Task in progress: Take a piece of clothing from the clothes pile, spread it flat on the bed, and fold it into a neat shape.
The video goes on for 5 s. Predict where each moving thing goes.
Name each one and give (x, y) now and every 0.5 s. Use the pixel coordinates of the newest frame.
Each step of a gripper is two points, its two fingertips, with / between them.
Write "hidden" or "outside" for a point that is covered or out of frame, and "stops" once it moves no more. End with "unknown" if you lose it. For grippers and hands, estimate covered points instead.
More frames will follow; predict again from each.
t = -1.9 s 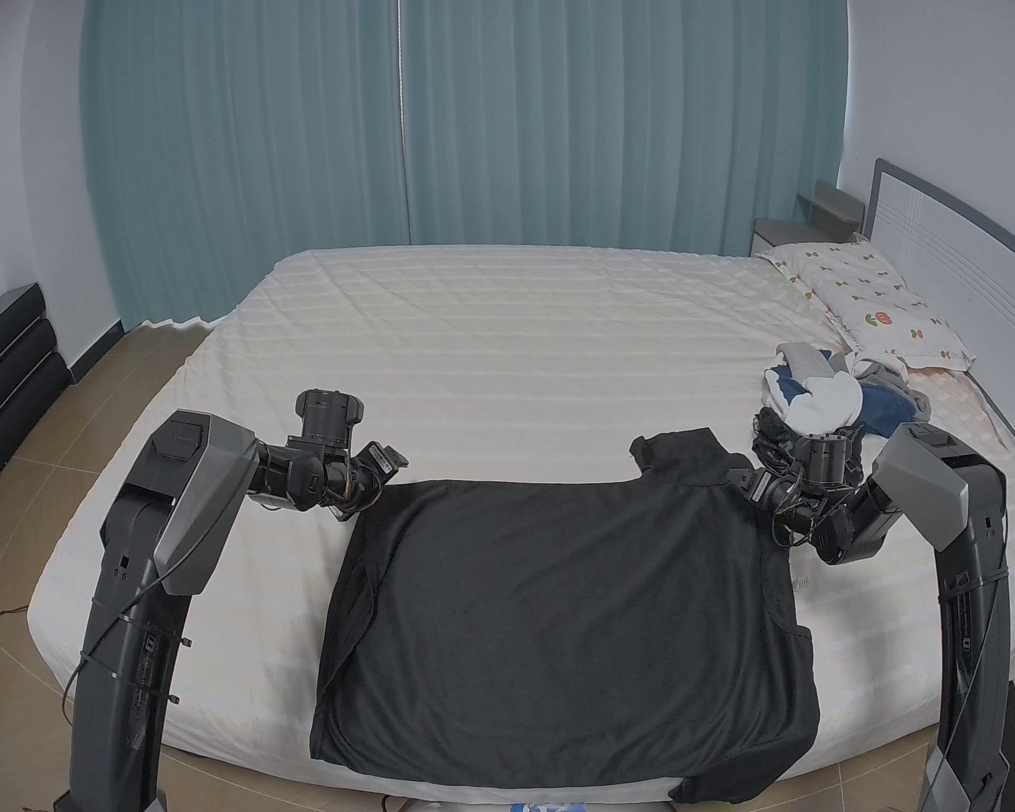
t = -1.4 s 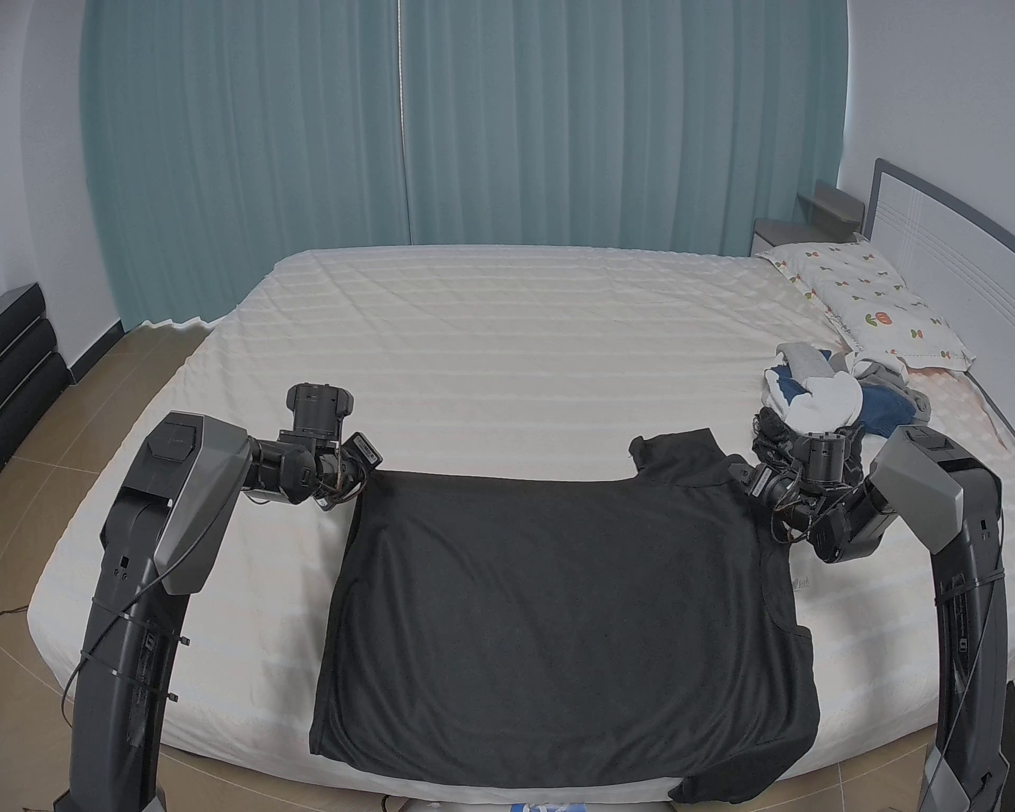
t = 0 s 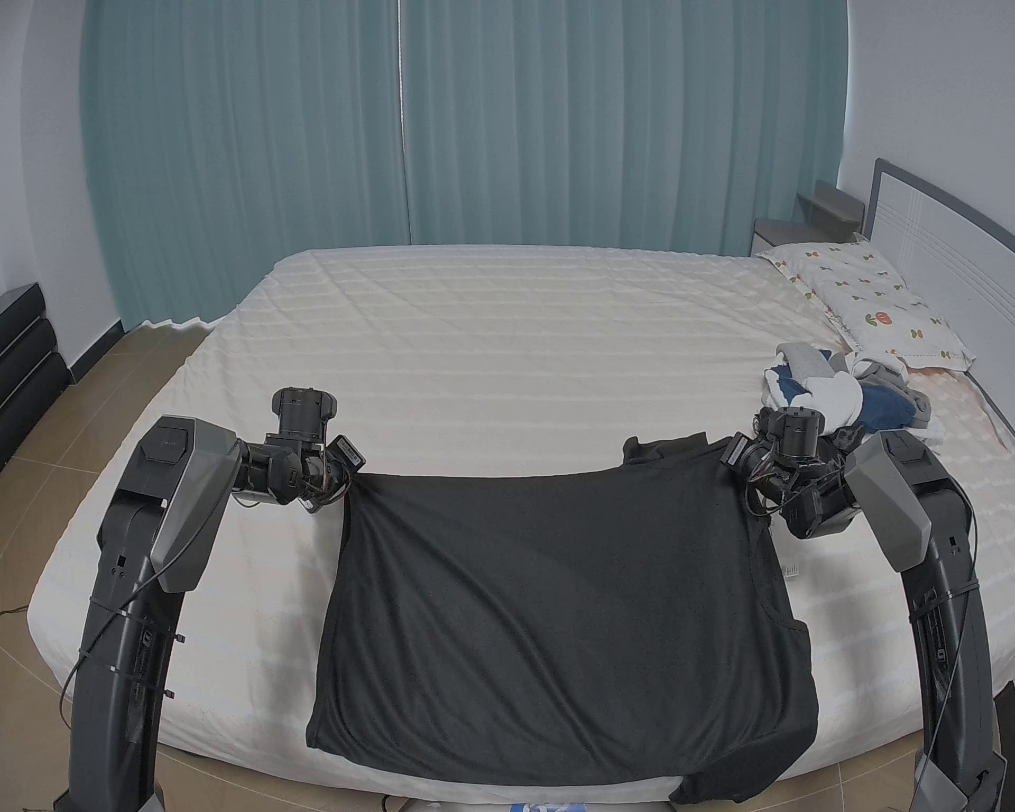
black T-shirt: (569, 620) (569, 622) (568, 624) (569, 616) (572, 593) (576, 571) (576, 571) (574, 571) stops
robot's left gripper: (344, 474)/(347, 472) (337, 481)/(355, 462) (314, 508)/(353, 464) (303, 572)/(345, 518) (313, 634)/(360, 584) (314, 671)/(374, 638) (321, 674)/(384, 647) (343, 671)/(347, 670) (327, 687)/(331, 686) (299, 685)/(355, 665) (291, 657)/(352, 620)
robot's right gripper: (736, 441)/(739, 443) (724, 440)/(751, 457) (747, 445)/(787, 473) (785, 496)/(822, 533) (799, 525)/(832, 566) (794, 561)/(827, 600) (795, 558)/(828, 597) (793, 562)/(827, 601) (788, 573)/(823, 609) (787, 555)/(821, 592) (773, 509)/(808, 546)

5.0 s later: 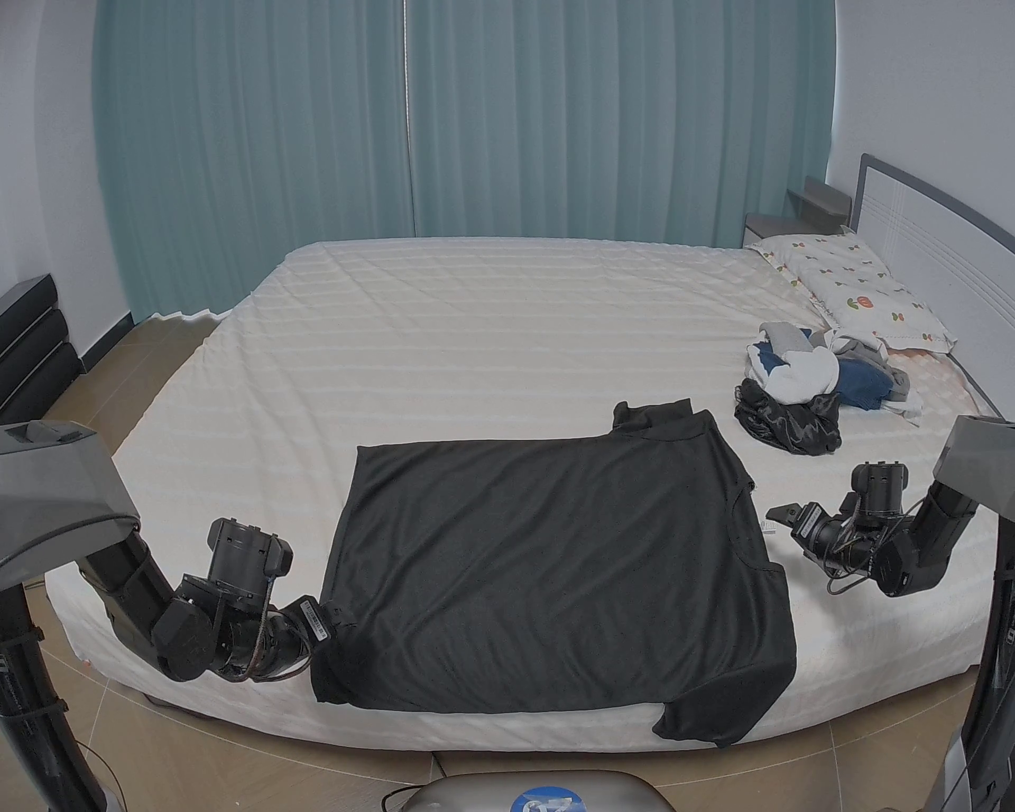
robot's left gripper: (291, 657)/(352, 620) (295, 649)/(352, 607) (295, 650)/(351, 608) (296, 653)/(352, 612) (297, 657)/(353, 616) (297, 658)/(353, 618) (298, 658)/(354, 618) (298, 658)/(353, 620) (297, 679)/(361, 672) (312, 676)/(379, 683) (321, 677)/(381, 685)
robot's right gripper: (773, 509)/(808, 546) (768, 511)/(780, 524) (776, 508)/(778, 511) (790, 488)/(793, 490) (796, 478)/(798, 480) (798, 469)/(801, 470) (789, 485)/(802, 491) (778, 514)/(817, 550) (780, 540)/(817, 577) (776, 551)/(814, 588) (775, 551)/(813, 588)

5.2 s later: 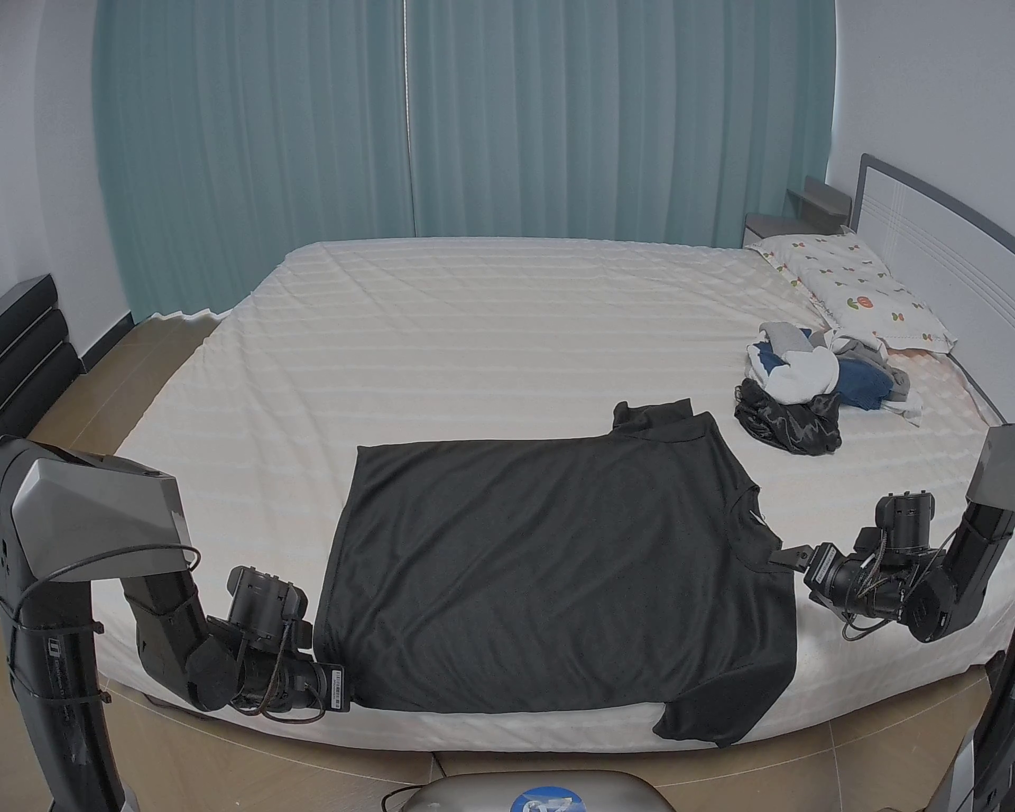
black T-shirt: (569, 574) (571, 573) (574, 571) (576, 560) (577, 546) (577, 546) (577, 546) (577, 546) (577, 546) (577, 550) (575, 561)
robot's left gripper: (341, 686)/(353, 687) (340, 665)/(344, 665) (340, 650)/(344, 648) (339, 622)/(342, 619) (335, 612)/(338, 609) (338, 615)/(341, 612) (339, 617)/(341, 614) (339, 618)/(342, 615) (341, 620)/(344, 618) (331, 631)/(334, 628) (313, 657)/(316, 655)
robot's right gripper: (775, 553)/(813, 589) (771, 589)/(814, 614) (765, 579)/(798, 598) (778, 540)/(781, 541) (763, 515)/(774, 521) (774, 558)/(812, 584) (765, 624)/(802, 639) (750, 617)/(788, 631) (779, 627)/(782, 628) (796, 637)/(798, 638) (804, 651)/(806, 652)

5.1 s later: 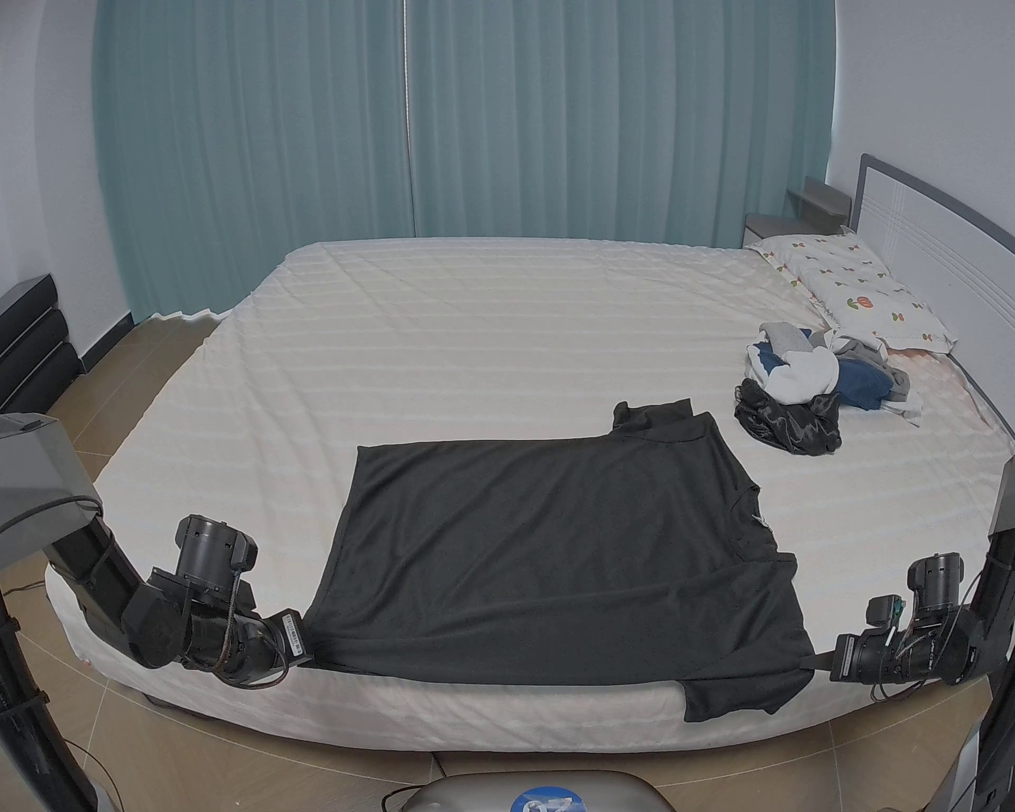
black T-shirt: (574, 563) (571, 576) (568, 597) (568, 593) (569, 573) (569, 561) (569, 562) (567, 560) (565, 557) stops
robot's left gripper: (307, 656)/(311, 655) (290, 683)/(294, 682) (283, 715)/(287, 715) (284, 701)/(288, 700) (289, 649)/(293, 647) (289, 621)/(293, 619) (281, 644)/(285, 642) (295, 614)/(299, 612) (315, 580)/(318, 577) (327, 573)/(331, 570) (330, 566)/(333, 563)
robot's right gripper: (805, 657)/(807, 657) (805, 688)/(807, 688) (810, 708)/(812, 707) (816, 694)/(818, 694) (819, 631)/(821, 631) (813, 586)/(815, 586) (818, 602)/(820, 602) (809, 584)/(811, 585) (794, 567)/(796, 568) (778, 552)/(780, 553) (772, 550)/(774, 551)

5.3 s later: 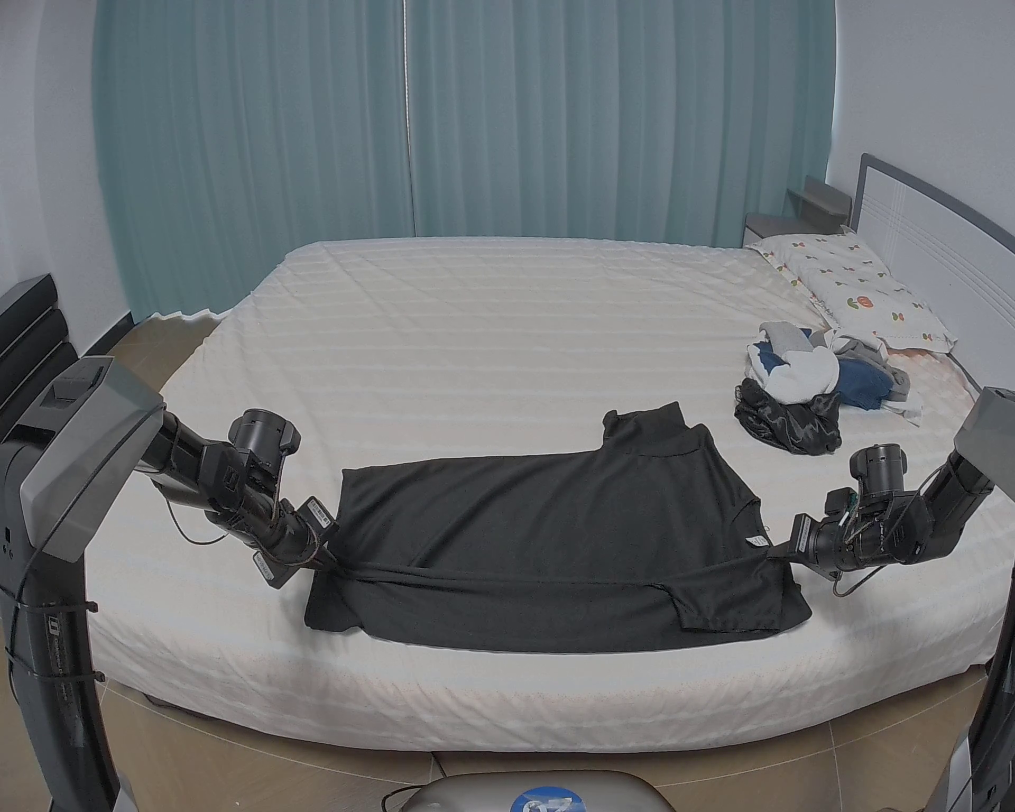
black T-shirt: (565, 550) (565, 550) (565, 550) (567, 577) (568, 593) stops
robot's left gripper: (330, 564)/(333, 561) (306, 578)/(351, 524) (294, 589)/(332, 526) (295, 586)/(330, 520) (314, 613)/(363, 557) (331, 608)/(351, 589) (326, 575)/(328, 572) (308, 600)/(348, 547) (307, 607)/(358, 563) (299, 637)/(348, 615) (299, 654)/(340, 644)
robot's right gripper: (772, 548)/(775, 550) (752, 542)/(791, 566) (779, 536)/(817, 575) (765, 539)/(803, 577) (761, 557)/(799, 594) (762, 555)/(800, 592) (762, 556)/(800, 593) (762, 555)/(800, 591) (761, 558)/(800, 594) stops

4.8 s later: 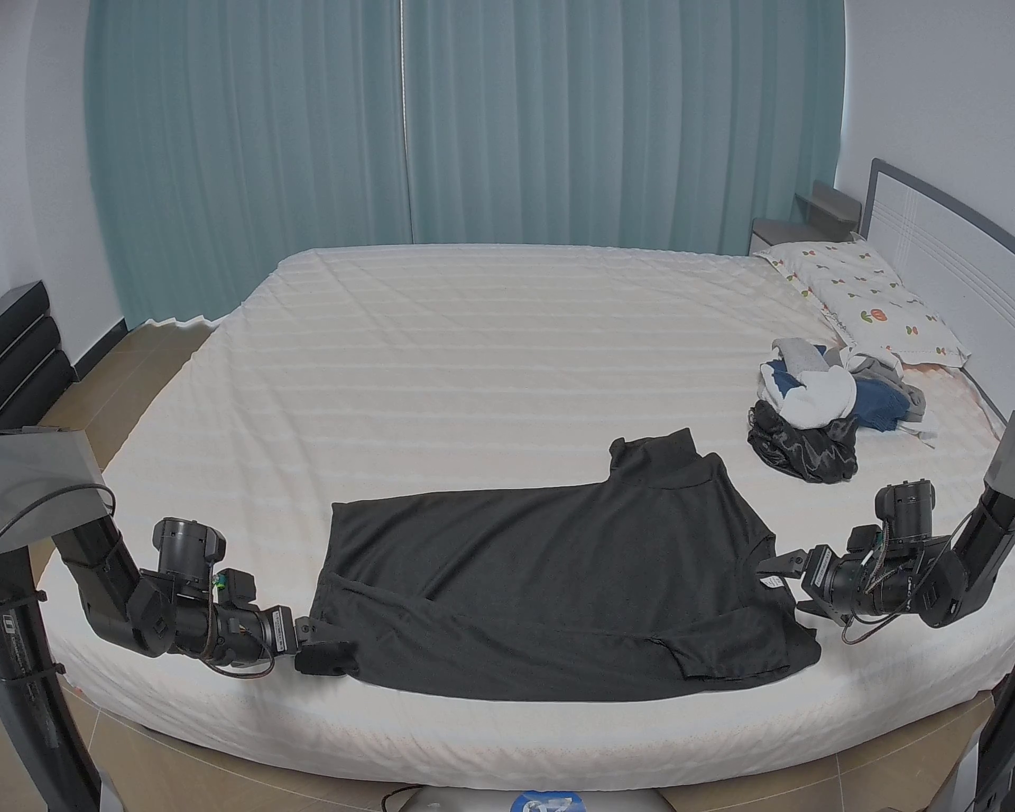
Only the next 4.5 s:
robot's left gripper: (294, 650)/(346, 635) (304, 661)/(308, 661) (292, 666)/(295, 666) (289, 670)/(292, 669) (288, 668)/(291, 668) (288, 668)/(291, 668) (286, 677)/(289, 677) (263, 678)/(313, 669) (270, 607)/(318, 570) (312, 593)/(363, 561)
robot's right gripper: (761, 564)/(800, 599) (762, 564)/(800, 599) (766, 589)/(807, 619) (773, 617)/(819, 641) (788, 626)/(833, 641) (814, 647)/(816, 647) (822, 652)/(824, 652) (803, 640)/(843, 650) (806, 595)/(847, 613) (777, 565)/(819, 577)

